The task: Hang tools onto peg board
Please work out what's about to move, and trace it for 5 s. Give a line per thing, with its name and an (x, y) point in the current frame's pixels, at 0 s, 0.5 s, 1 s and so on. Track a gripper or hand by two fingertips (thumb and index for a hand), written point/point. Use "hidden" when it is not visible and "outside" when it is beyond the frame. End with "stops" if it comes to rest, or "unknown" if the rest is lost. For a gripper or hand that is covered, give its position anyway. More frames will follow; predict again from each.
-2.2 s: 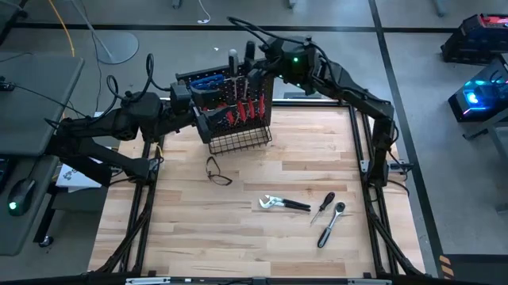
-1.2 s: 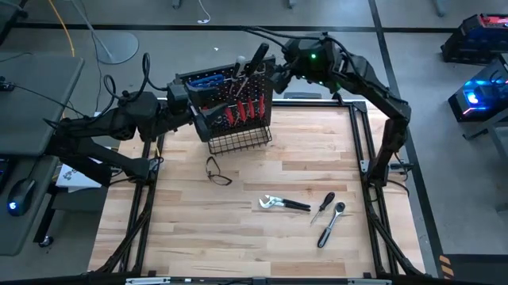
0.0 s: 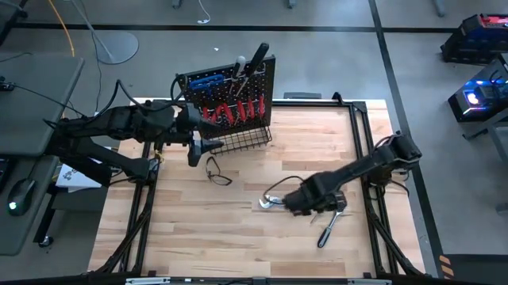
black screwdriver: (323, 207) (322, 208) (320, 209) (319, 211) (321, 210) (319, 199) (295, 120) (264, 71) (278, 49) (274, 41) (265, 44)
passerby's hand: outside outside outside (492, 180)/(490, 186) (443, 106)/(442, 113) (400, 39)/(400, 46) outside outside outside outside outside
robot's left gripper: (220, 128)/(223, 143) (220, 128)/(224, 142) (219, 124)/(224, 137) (219, 124)/(224, 137) (218, 125)/(224, 137) (218, 124)/(223, 136) (206, 104)/(210, 116) stops
robot's right gripper: (311, 212)/(325, 210) (326, 190)/(338, 195) (323, 194)/(335, 200) (318, 204)/(330, 209) (314, 207)/(325, 212) (321, 199)/(323, 200) (290, 122)/(292, 121) (261, 68)/(263, 67) (274, 44)/(277, 43) (272, 34)/(275, 33) (263, 38)/(265, 37)

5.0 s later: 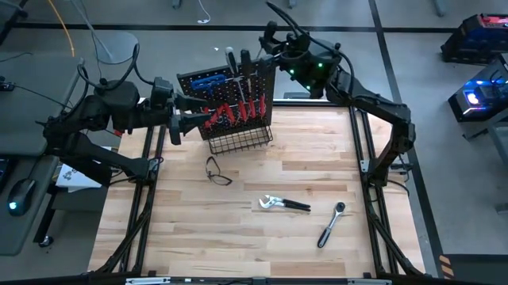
black screwdriver: (265, 44) (265, 51) (263, 61) (260, 68) (259, 72) stops
robot's left gripper: (207, 102)/(211, 115) (207, 102)/(211, 115) (207, 102)/(211, 115) (207, 102)/(211, 115) (207, 103)/(211, 115) (207, 103)/(211, 116) (207, 103)/(211, 116) (207, 103)/(211, 116) (202, 154)/(200, 168) (215, 187)/(212, 200) (212, 179)/(215, 191)
robot's right gripper: (263, 38)/(265, 37) (261, 50)/(263, 49) (260, 56)/(262, 55) (254, 66)/(261, 62) (253, 67)/(261, 63) (253, 63)/(261, 59) (258, 71)/(265, 66) (264, 83)/(271, 78) (279, 152)/(284, 145) (283, 210)/(286, 202) (281, 207)/(281, 199)

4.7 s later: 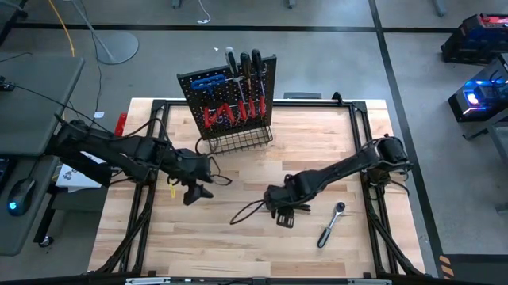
black-handled pliers: (284, 203) (284, 203) (284, 203) (284, 205) (287, 206) (278, 188) (252, 169) (254, 152) (249, 145) (248, 137) (248, 132)
robot's left gripper: (211, 183)/(212, 196) (213, 179)/(215, 191) (212, 180)/(214, 193) (212, 180)/(214, 192) (208, 176)/(211, 187) (199, 161)/(201, 170) (192, 151)/(193, 159) stops
robot's right gripper: (280, 210)/(282, 202) (281, 205)/(281, 196) (278, 207)/(278, 199) (279, 208)/(279, 207) (282, 208)/(282, 208) (274, 188)/(274, 188) (249, 163)/(249, 163) (261, 142)/(261, 142) (256, 137)/(256, 137) (250, 135)/(250, 136) (245, 130)/(247, 133)

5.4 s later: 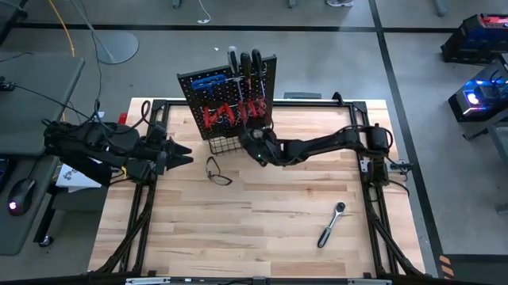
ratchet wrench: (331, 225) (331, 225) (331, 225) (331, 225) (331, 225) (331, 225) (332, 225) (334, 225) (288, 181) (246, 145) (238, 139)
robot's left gripper: (192, 152)/(193, 159) (192, 153)/(193, 161) (191, 153)/(193, 161) (199, 170)/(202, 180) (210, 187)/(212, 199) (211, 185)/(215, 195) (211, 183)/(215, 193) (215, 182)/(218, 192) (209, 148)/(208, 156) (197, 128)/(194, 135) (198, 129)/(195, 137)
robot's right gripper: (241, 140)/(243, 143) (244, 145)/(246, 147) (258, 153)/(261, 153) (289, 176)/(293, 173) (329, 217)/(332, 216) (329, 220)/(335, 220) (327, 219)/(338, 221) (332, 217)/(333, 217) (285, 184)/(286, 184) (251, 139)/(251, 139) (244, 132)/(246, 136)

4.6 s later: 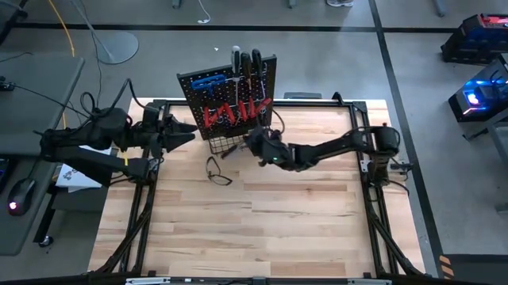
safety glasses: (217, 172) (217, 172) (217, 172) (217, 172) (218, 171) (219, 171) (237, 163) (234, 142) (225, 142) (220, 139) (229, 135)
robot's left gripper: (198, 128)/(195, 136) (198, 129)/(195, 137) (199, 138)/(197, 146) (203, 170)/(203, 183) (215, 173)/(213, 186) (215, 184)/(215, 185) (242, 169)/(242, 169) (233, 136)/(233, 136) (218, 131)/(218, 131) (216, 123)/(216, 122) (227, 129)/(228, 127)
robot's right gripper: (245, 138)/(245, 138) (242, 129)/(245, 135) (235, 145)/(242, 149) (262, 155)/(270, 152) (297, 145)/(307, 143) (300, 153)/(309, 149) (310, 154)/(320, 150) stops

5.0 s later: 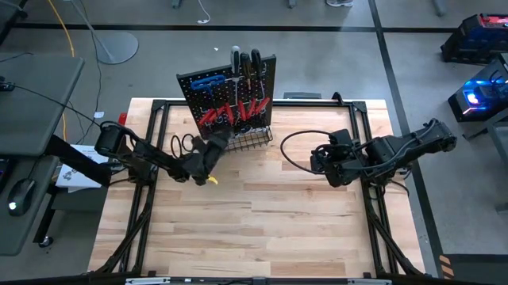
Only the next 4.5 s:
safety glasses: (229, 135) (239, 138) (247, 140) stops
robot's left gripper: (227, 129)/(228, 127) (237, 135)/(241, 136) (247, 141)/(253, 146) (236, 143)/(241, 149) (215, 158)/(215, 159) (203, 163)/(203, 163) (200, 164)/(200, 164) (200, 158)/(200, 158) stops
robot's right gripper: (312, 152)/(322, 148) (312, 152)/(322, 148) (312, 152)/(322, 148) (312, 153)/(322, 149) (324, 162)/(325, 161) (324, 157)/(324, 157) (323, 169)/(323, 169) (308, 152)/(308, 152) (313, 158)/(313, 158) (312, 163)/(312, 163)

